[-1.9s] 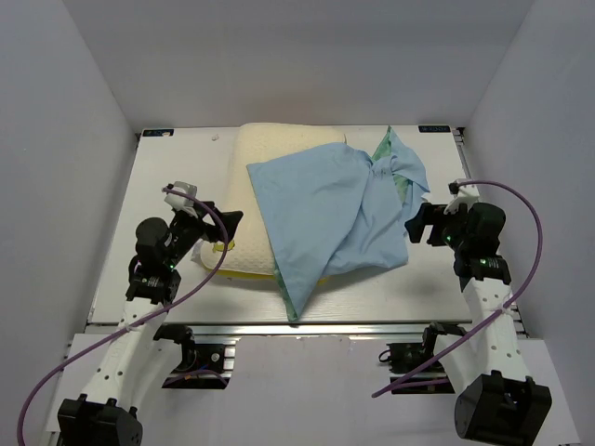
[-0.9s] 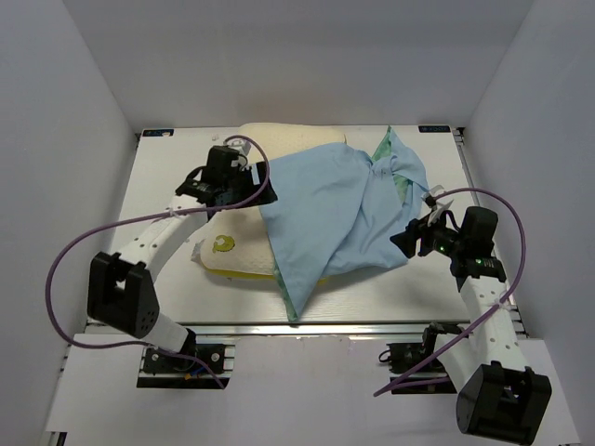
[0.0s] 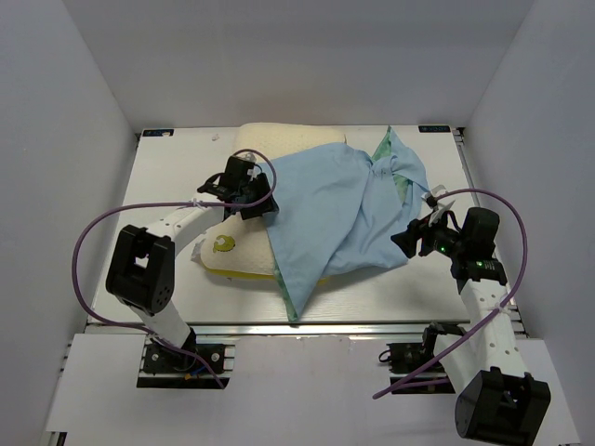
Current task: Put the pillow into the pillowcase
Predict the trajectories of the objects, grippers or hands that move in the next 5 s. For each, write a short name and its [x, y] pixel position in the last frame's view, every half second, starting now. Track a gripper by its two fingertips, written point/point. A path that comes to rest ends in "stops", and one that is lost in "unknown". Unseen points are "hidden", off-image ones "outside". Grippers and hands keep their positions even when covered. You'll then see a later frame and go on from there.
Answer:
blue pillowcase with green lining: [337, 210] [337, 210] [308, 213] [272, 223] [261, 225] [268, 229] [268, 230] [267, 229] [262, 225] [255, 225] [250, 234]
robot's left gripper: [263, 213]/[278, 208] [270, 209]/[270, 209] [199, 171]/[199, 171] [144, 182]/[144, 182] [105, 204]/[116, 188] [149, 214]/[172, 193] [262, 258]/[293, 265] [266, 251]/[286, 263] [256, 248]/[256, 248] [203, 248]/[203, 248] [165, 258]/[165, 258]
robot's right gripper: [392, 236]/[408, 226] [392, 236]/[408, 226] [392, 236]/[407, 226] [391, 236]/[407, 226] [390, 237]/[405, 227] [387, 241]/[402, 231] stops

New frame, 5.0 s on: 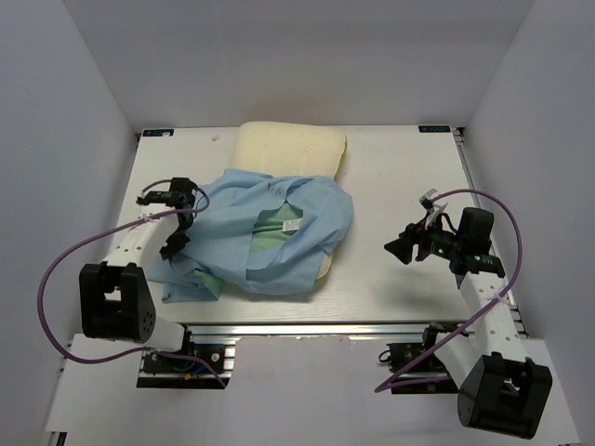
cream pillow with yellow trim: [279, 203] [279, 203] [279, 203] [279, 203] [279, 203] [279, 203] [279, 203] [279, 203] [279, 203] [278, 201] [298, 188]
robot's left gripper: [165, 258]/[165, 258] [175, 225]/[204, 213] [262, 206]/[291, 216] [259, 193]/[283, 207] [256, 207]/[274, 221] [260, 218]/[260, 218] [243, 181]/[243, 181] [236, 184]/[236, 184] [223, 182]/[223, 182] [216, 177]/[216, 177] [209, 175]/[209, 175]
robot's right gripper: [385, 244]/[399, 234] [385, 245]/[399, 235] [384, 247]/[398, 237] [384, 247]/[397, 238] [384, 247]/[397, 238] [384, 247]/[397, 238] [384, 247]/[397, 237] [363, 182]/[383, 177] [334, 158]/[352, 163] [324, 154]/[330, 159] [346, 144]/[346, 144]

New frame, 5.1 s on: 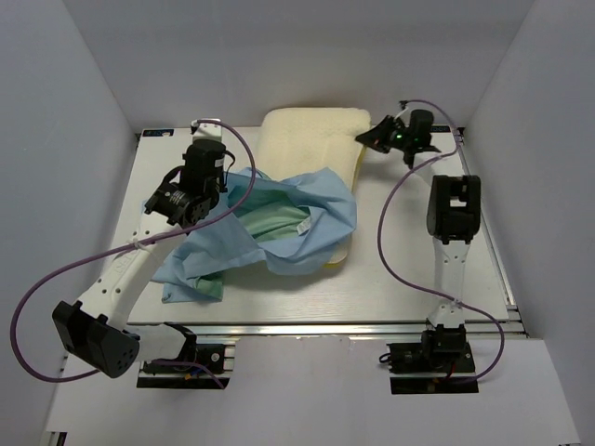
cream pillow with yellow trim: [301, 187] [370, 166] [390, 176] [401, 193] [403, 195] [403, 194] [407, 187] [417, 173] [406, 177] [391, 208] [376, 222]
blue pillowcase with green lining: [250, 229] [249, 230] [248, 233] [247, 234] [247, 234] [246, 235] [246, 234] [246, 235] [243, 236] stops
robot's left gripper: [209, 174]/[209, 174] [212, 170]/[212, 170] [213, 165]/[213, 165] [218, 166]/[218, 166] [216, 170]/[216, 170] [212, 171]/[212, 171] [219, 172]/[219, 172] [230, 173]/[230, 173] [231, 166]/[231, 166] [240, 162]/[240, 162] [240, 163]/[240, 163]
robot's right gripper: [358, 138]/[358, 138] [423, 107]/[423, 107] [446, 120]/[447, 120] [438, 137]/[465, 116] [372, 257]/[384, 235] [351, 253]/[365, 229] [369, 226]/[369, 226] [408, 198]/[408, 198] [415, 173]/[415, 173] [361, 222]/[361, 222] [337, 243]/[337, 243]

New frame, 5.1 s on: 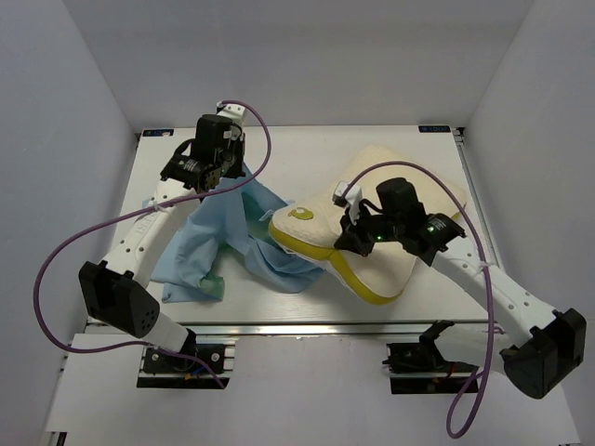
cream pillow with yellow trim: [374, 224] [354, 220] [342, 204] [342, 193] [347, 183] [368, 180] [369, 184] [370, 185] [371, 184] [367, 183] [360, 181]
blue pillowcase with green lining: [239, 237] [233, 237] [222, 232] [221, 225] [220, 218] [236, 195] [232, 201] [234, 203] [235, 203] [235, 201] [236, 197]
robot's left gripper: [240, 163]/[240, 163] [245, 171]/[245, 171] [254, 190]/[254, 190] [259, 199]/[259, 199] [280, 196]/[280, 196] [285, 208]/[285, 208] [299, 211]/[299, 211] [304, 186]/[304, 186] [301, 182]/[301, 182] stops
robot's right gripper: [335, 244]/[335, 244] [304, 237]/[304, 237] [273, 198]/[273, 198] [272, 170]/[272, 170] [273, 169]/[273, 169] [305, 154]/[305, 154] [291, 164]/[308, 169] [326, 208]/[334, 181] [318, 226]/[319, 197] [305, 208]/[305, 208] [298, 177]/[298, 177]

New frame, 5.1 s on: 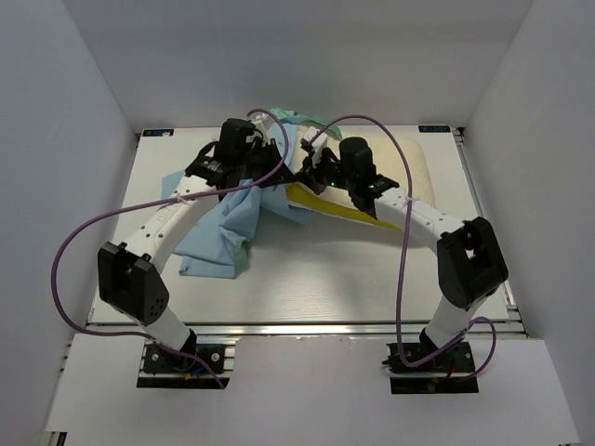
cream pillow with yellow trim: [359, 180] [355, 186] [348, 190] [343, 198] stops
blue pillowcase with green lining: [236, 197] [235, 200] [231, 203] [226, 209] stops
robot's left gripper: [296, 180]/[296, 180] [304, 174]/[304, 174] [297, 174]/[297, 174] [290, 229]/[290, 229] [284, 205]/[284, 205] [269, 185]/[285, 175] [267, 143]/[286, 149] [284, 161]/[300, 173] [275, 149]/[291, 162] [280, 159]/[281, 160] [287, 140]/[287, 140]
robot's right gripper: [295, 175]/[295, 175] [282, 191]/[282, 191] [274, 193]/[274, 193] [273, 212]/[276, 210] [328, 193]/[342, 172] [351, 221]/[363, 196] [341, 223]/[347, 194] [337, 169]/[349, 147] [332, 168]/[344, 146] [329, 157]/[341, 136] [326, 160]/[336, 139]

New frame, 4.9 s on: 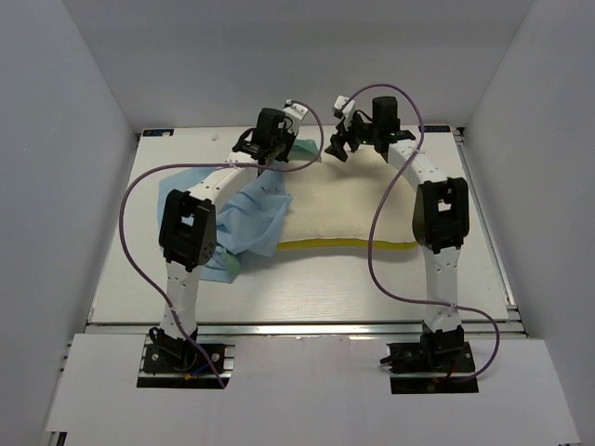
cream pillow with yellow trim: [344, 200] [345, 201] [345, 205] [345, 210] [341, 210] [343, 190] [354, 190] [366, 168] [361, 187] [351, 202] [343, 207]
blue pillowcase with green lining: [229, 210] [233, 208] [235, 206] [237, 200] [236, 185] [250, 160] [265, 162] [274, 155] [275, 172] [267, 195] [259, 203]
robot's left gripper: [287, 148]/[287, 148] [288, 139]/[288, 139] [292, 139]/[292, 139] [288, 126]/[288, 126] [298, 106]/[298, 106] [321, 110]/[321, 110] [338, 97]/[338, 97] [352, 108]/[352, 108] [366, 119]/[366, 119] [356, 131]/[356, 131] [309, 130]/[311, 129]
robot's right gripper: [326, 150]/[337, 129] [326, 167]/[333, 148] [327, 163]/[327, 163] [333, 148]/[333, 148] [320, 167]/[320, 167] [317, 138]/[317, 138] [312, 149]/[312, 149] [323, 129]/[323, 129] [320, 146]/[320, 146] [320, 165]/[320, 165] [333, 172]/[338, 154]

